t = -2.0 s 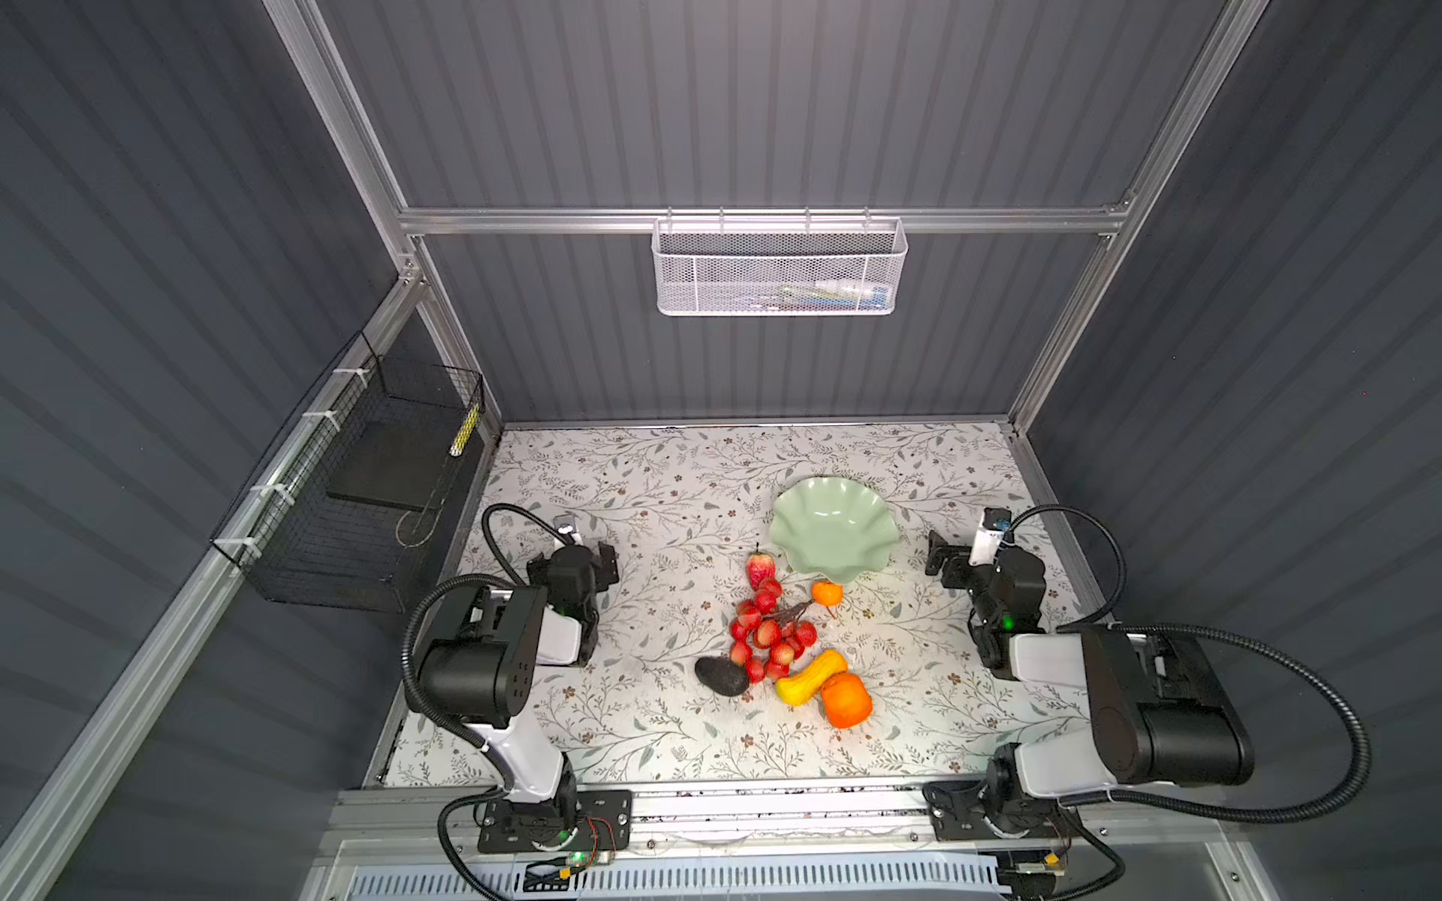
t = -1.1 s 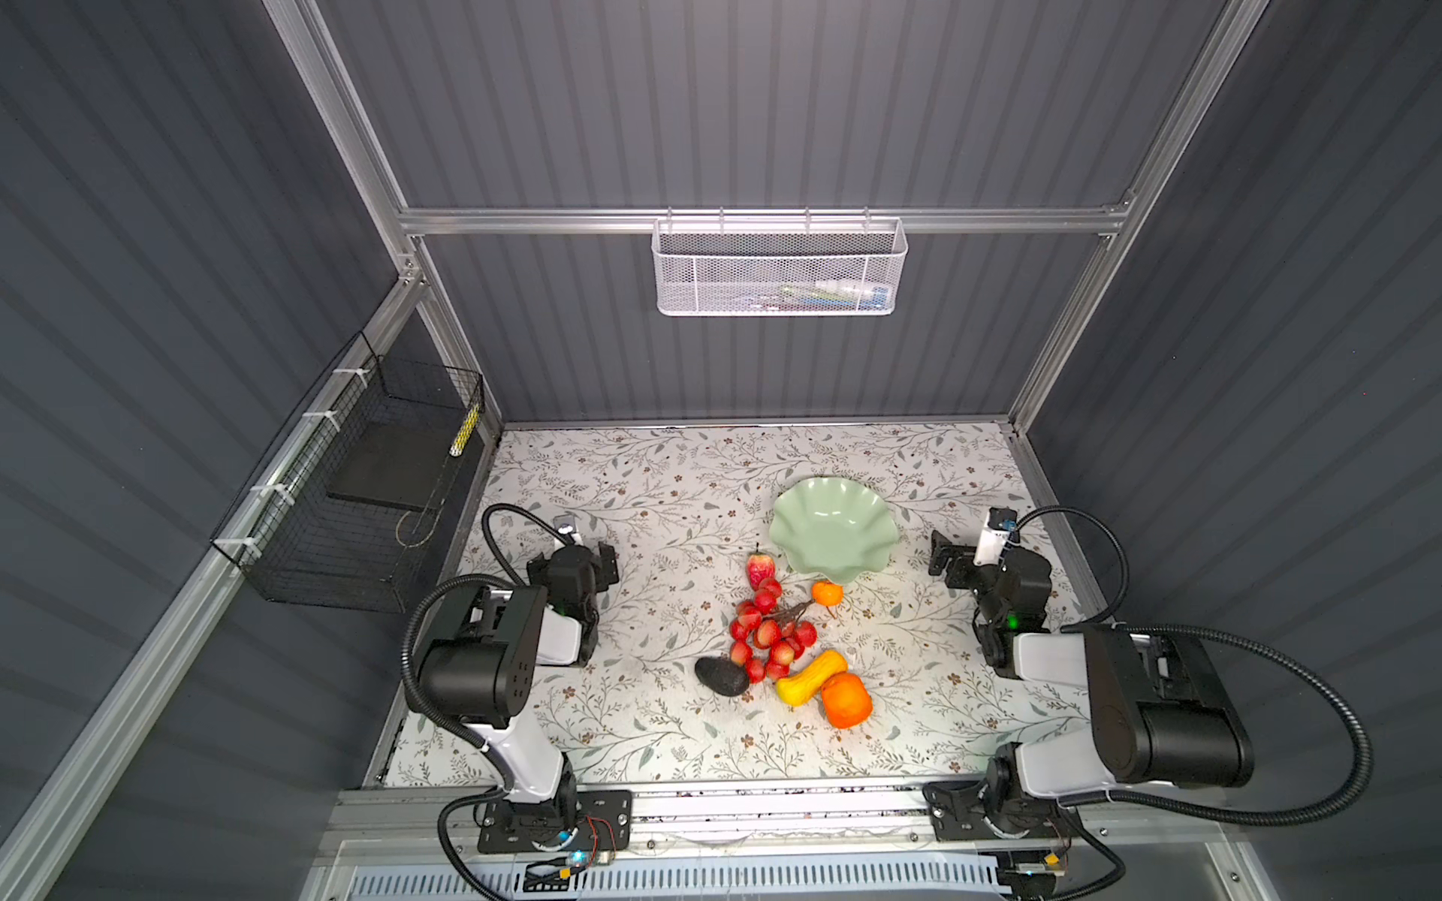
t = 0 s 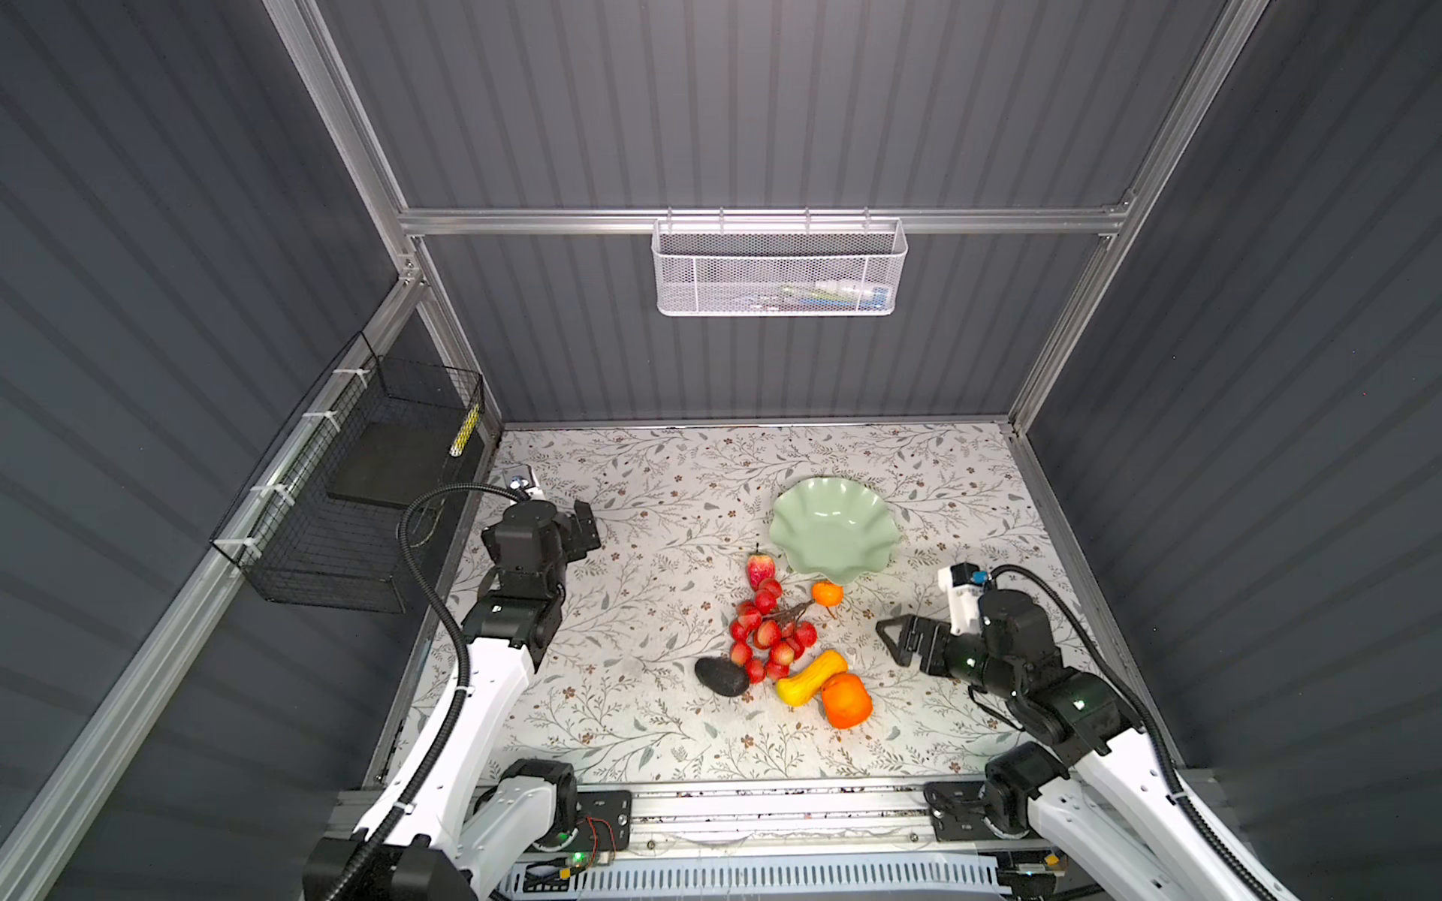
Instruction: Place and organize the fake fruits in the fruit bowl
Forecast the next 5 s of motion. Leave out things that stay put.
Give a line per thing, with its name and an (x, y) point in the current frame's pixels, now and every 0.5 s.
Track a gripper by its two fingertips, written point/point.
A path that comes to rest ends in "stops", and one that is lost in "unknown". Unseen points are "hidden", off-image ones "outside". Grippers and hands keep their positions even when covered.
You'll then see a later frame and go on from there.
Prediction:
large orange: (845, 701) (843, 701) (851, 696) (874, 624) hidden (843, 527) stops
robot's left gripper: (513, 520)/(577, 504) (514, 525)/(578, 510) (516, 528)/(580, 513) (518, 529)/(582, 514) (523, 530)/(586, 518) (553, 528)/(609, 519) (629, 591)/(674, 580) (677, 671)/(724, 660) (710, 684)/(746, 677) (699, 671)/(720, 667) (747, 530)/(770, 532)
robot's right gripper: (878, 623)/(920, 628) (832, 691)/(879, 691) (819, 685)/(856, 688) (865, 643)/(899, 647) (839, 529)/(872, 527) (823, 520)/(855, 515) (826, 476)/(877, 474) (842, 491)/(895, 493) (850, 501)/(903, 504) (850, 501)/(903, 504) (876, 500)/(929, 508)

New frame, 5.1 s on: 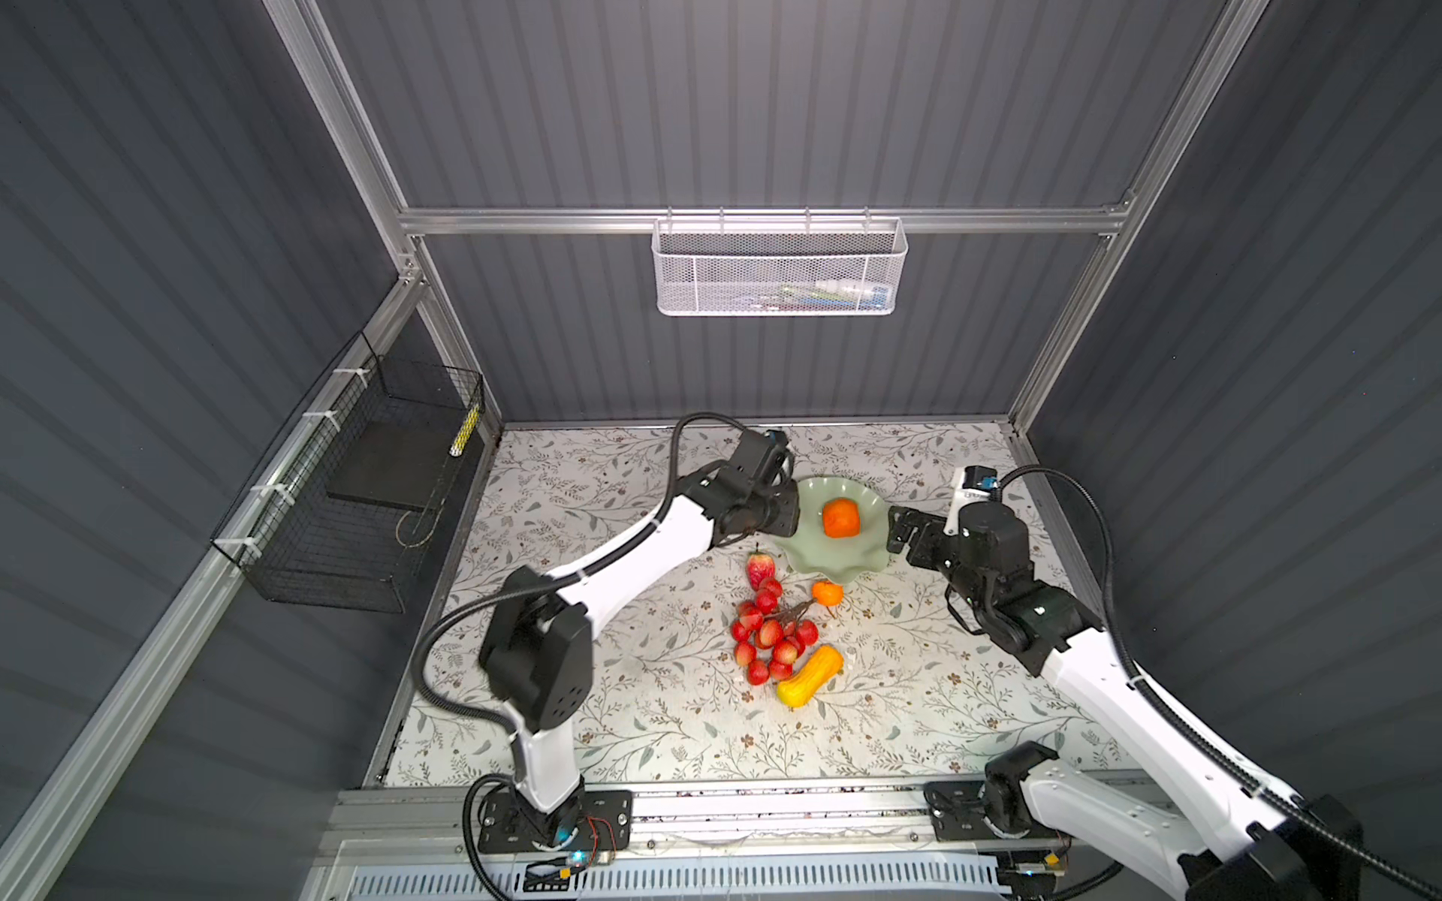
long yellow fruit: (809, 676) (809, 676) (809, 676) (809, 676) (812, 678) (838, 670) (887, 622) (883, 572) (865, 563) (849, 556) (849, 556)
robot's left gripper: (776, 510)/(798, 514) (801, 540)/(819, 546) (791, 519)/(833, 529) (651, 491)/(709, 481) (598, 566)/(654, 545) (597, 568)/(653, 547) (604, 573)/(660, 553) (617, 575)/(672, 557) (625, 569)/(680, 553) (675, 553)/(723, 543) (722, 560)/(766, 554)
robot's right gripper: (892, 508)/(946, 518) (908, 526)/(963, 539) (903, 537)/(957, 552) (842, 641)/(880, 659) (811, 649)/(845, 671) (822, 650)/(837, 663) (907, 582)/(924, 595) (878, 515)/(895, 523) (855, 517)/(881, 532) (874, 477)/(915, 500) (925, 510)/(971, 535)

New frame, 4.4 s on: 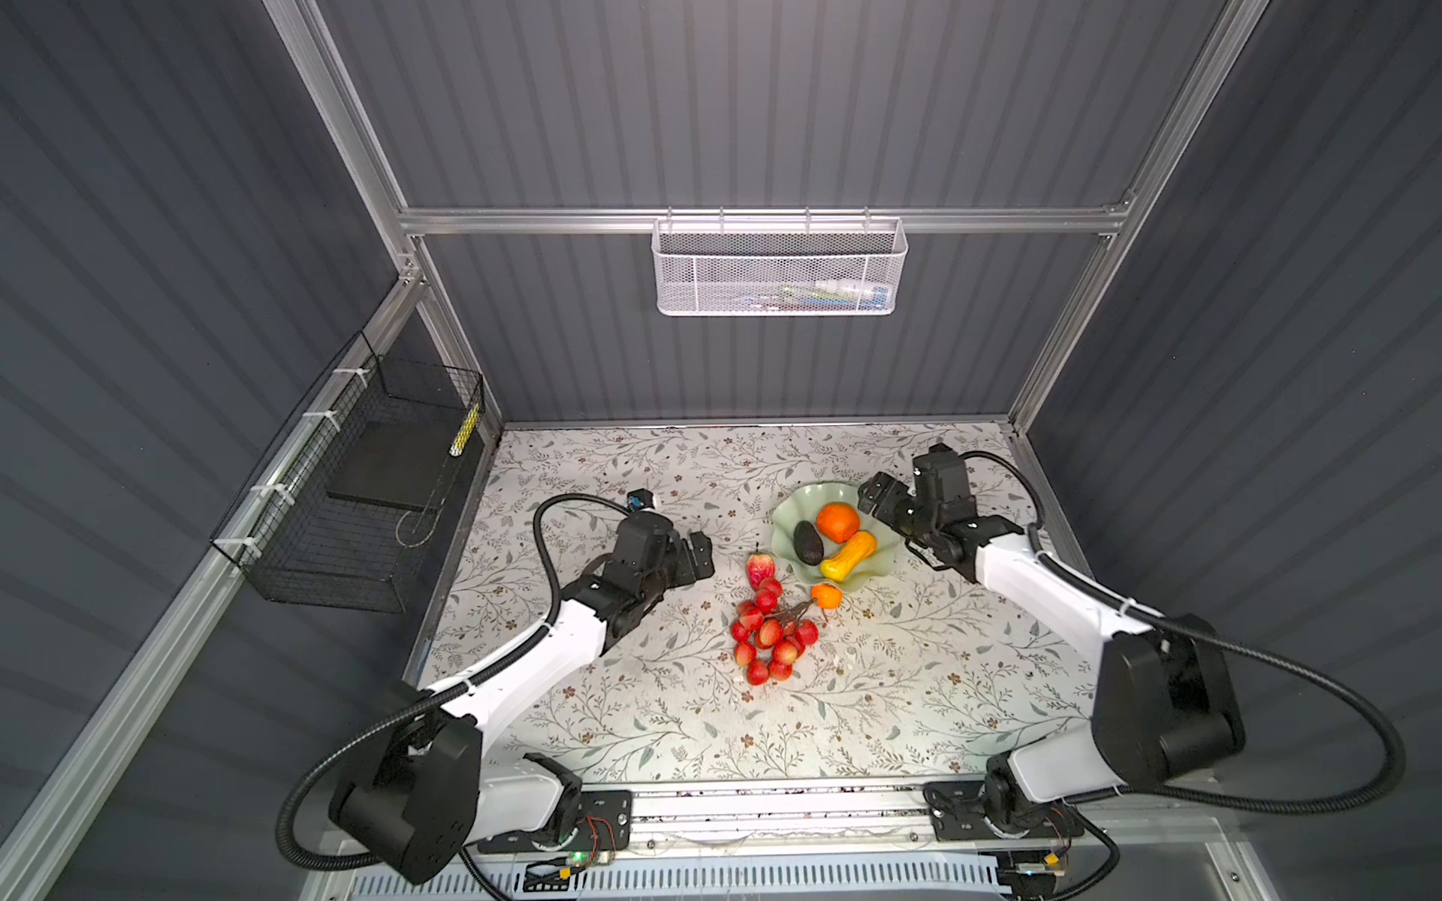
red apple: (759, 568) hidden hidden hidden (753, 527) (794, 527) (808, 518) (809, 512) stops
robot's left gripper: (659, 555)/(710, 543) (713, 561)/(758, 554) (732, 570)/(771, 566) (736, 566)/(757, 564) (730, 521)/(753, 522) (788, 507)/(808, 511) (792, 503)/(824, 510) (742, 460)/(796, 465) (638, 510)/(697, 502) (615, 523)/(675, 511) (614, 525)/(674, 513)
robot's right gripper: (863, 484)/(900, 506) (918, 508)/(963, 532) (935, 520)/(982, 546) (936, 523)/(983, 550) (927, 521)/(972, 547) (927, 532)/(971, 559) (923, 543)/(965, 570) (864, 599)/(899, 619) (829, 608)/(864, 626) (815, 593)/(845, 609) (806, 584)/(843, 603)

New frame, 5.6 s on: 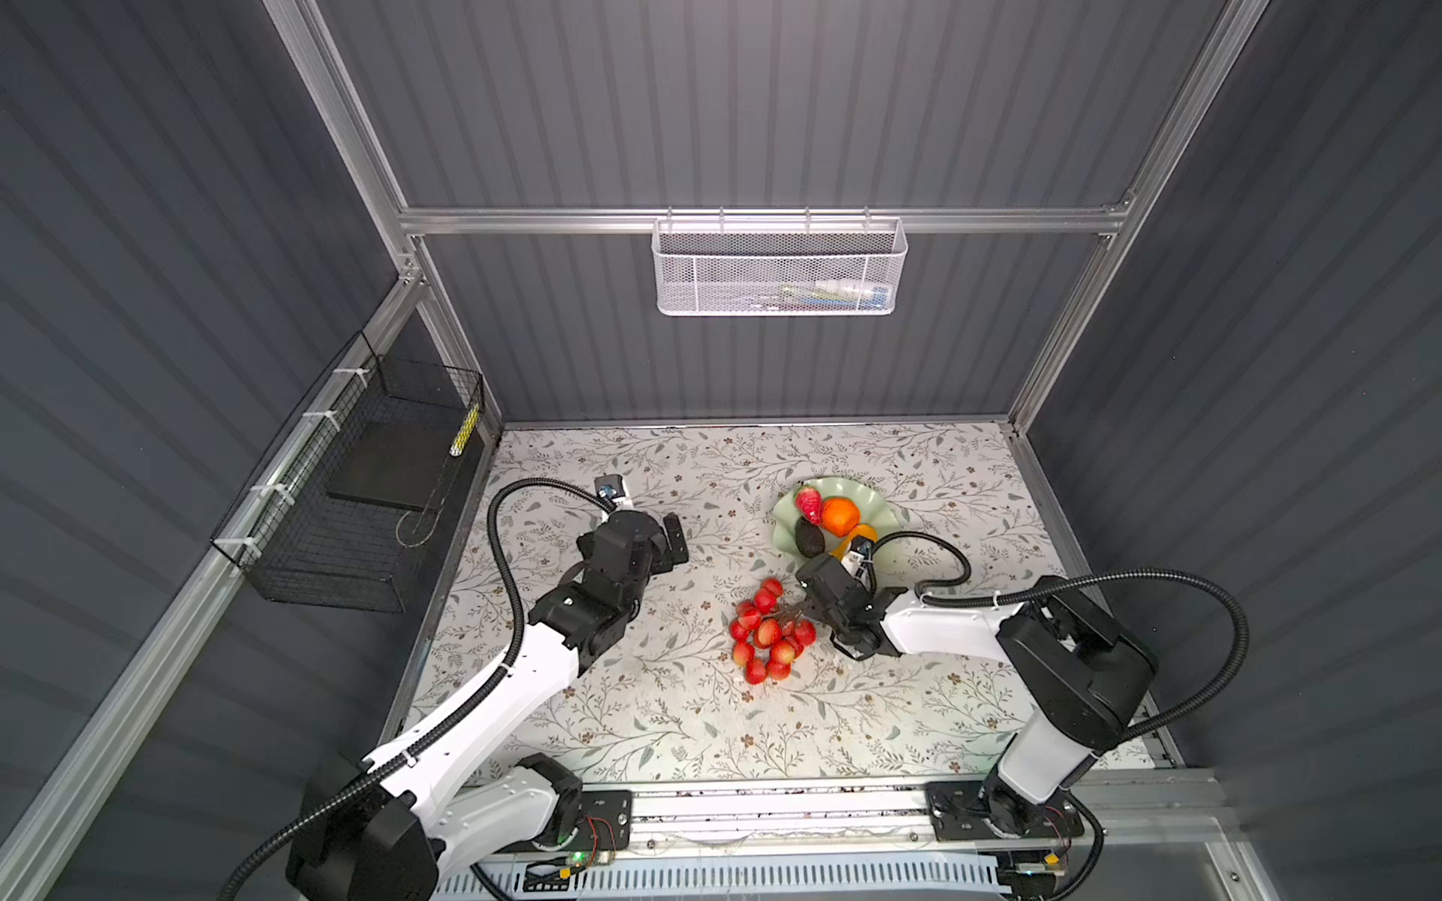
bunch of red berries: (771, 633) (771, 633) (771, 633) (771, 633) (771, 633) (771, 633) (771, 633) (773, 618) (775, 582) (807, 546) (817, 535)
robot's left gripper: (612, 529)/(672, 517) (609, 531)/(669, 518) (634, 530)/(693, 525) (694, 545)/(740, 560) (734, 565)/(777, 588) (777, 590)/(814, 624) (794, 592)/(820, 615) (807, 600)/(811, 603) (800, 550)/(803, 554) (855, 501)/(858, 505) (851, 501)/(854, 504)
robot's right gripper: (812, 583)/(835, 593) (824, 600)/(843, 608) (873, 539)/(892, 546) (859, 513)/(877, 518) (850, 501)/(889, 511) (889, 493)/(937, 510) (910, 500)/(958, 519) (911, 506)/(959, 526) (912, 501)/(958, 524) (937, 511)/(981, 535) (940, 523)/(984, 549)

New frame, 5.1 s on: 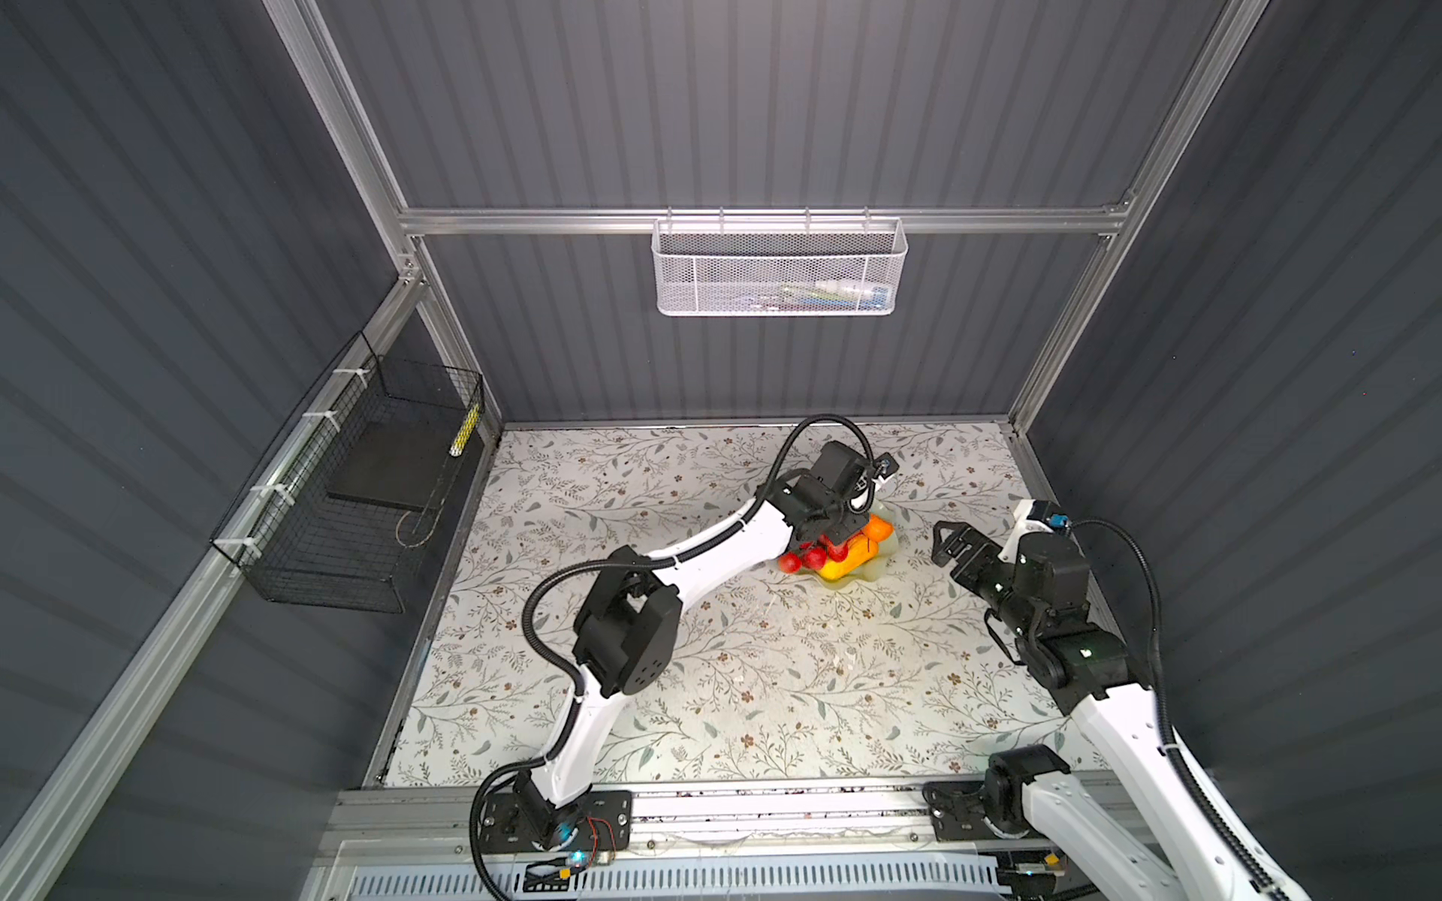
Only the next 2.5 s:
robot's left gripper: (847, 499)/(850, 502) (861, 452)/(864, 456) (859, 495)/(862, 499) (847, 459)/(887, 500) (647, 438)/(710, 452) (530, 575)/(585, 561)
robot's right gripper: (938, 523)/(983, 549) (937, 522)/(980, 548) (945, 526)/(987, 553) (949, 526)/(993, 553) (966, 512)/(1019, 533) (953, 536)/(1008, 547)

